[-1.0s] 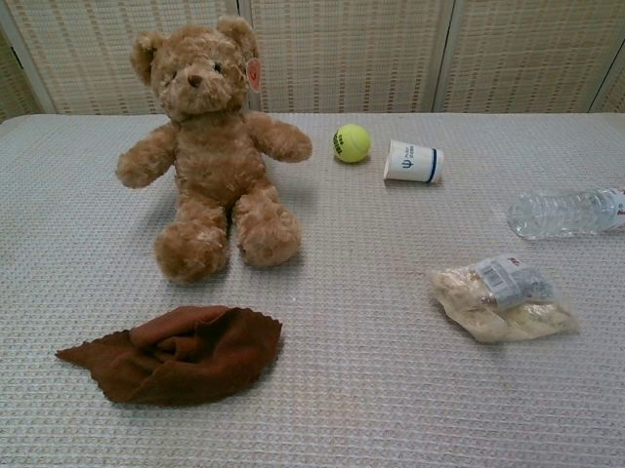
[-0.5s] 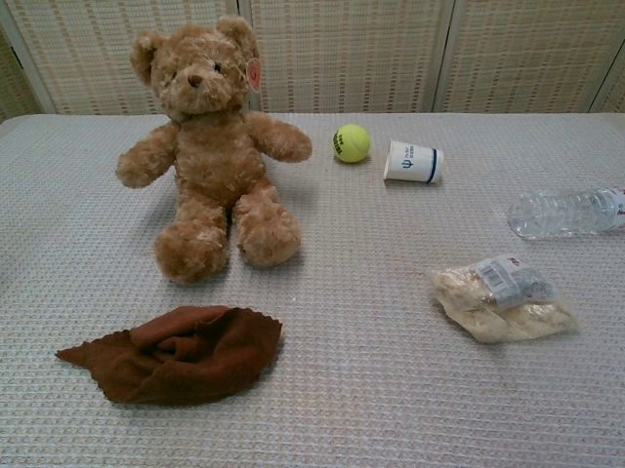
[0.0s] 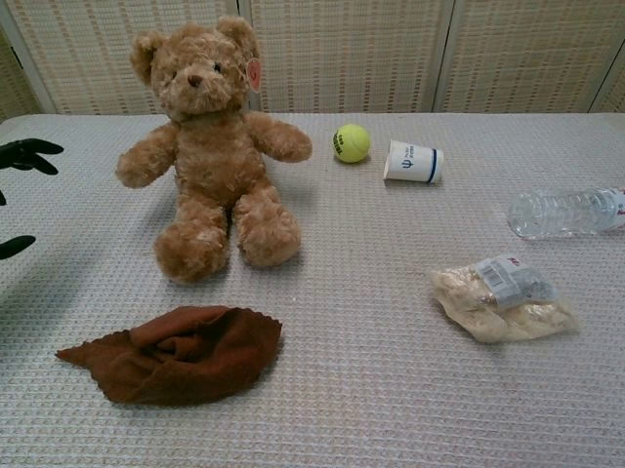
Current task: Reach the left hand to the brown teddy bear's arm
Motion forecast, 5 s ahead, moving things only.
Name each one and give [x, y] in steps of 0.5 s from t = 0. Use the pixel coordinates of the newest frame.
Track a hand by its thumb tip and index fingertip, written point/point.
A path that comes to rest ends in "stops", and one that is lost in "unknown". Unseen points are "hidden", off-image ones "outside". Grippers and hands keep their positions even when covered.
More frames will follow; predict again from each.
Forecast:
brown teddy bear: [214, 158] [214, 158] [214, 158] [216, 157] [226, 155] [226, 155] [222, 156] [216, 156] [222, 154] [208, 154] [215, 155]
five-fingered robot hand: [34, 239]/[62, 149] [87, 205]/[98, 127] [112, 204]/[116, 159] [133, 195]/[131, 158] [156, 184]/[147, 141] [158, 178]/[146, 139] [149, 169]/[137, 135] [143, 174]/[130, 139] [143, 160]/[130, 123] [139, 183]/[124, 143] [147, 189]/[132, 148]

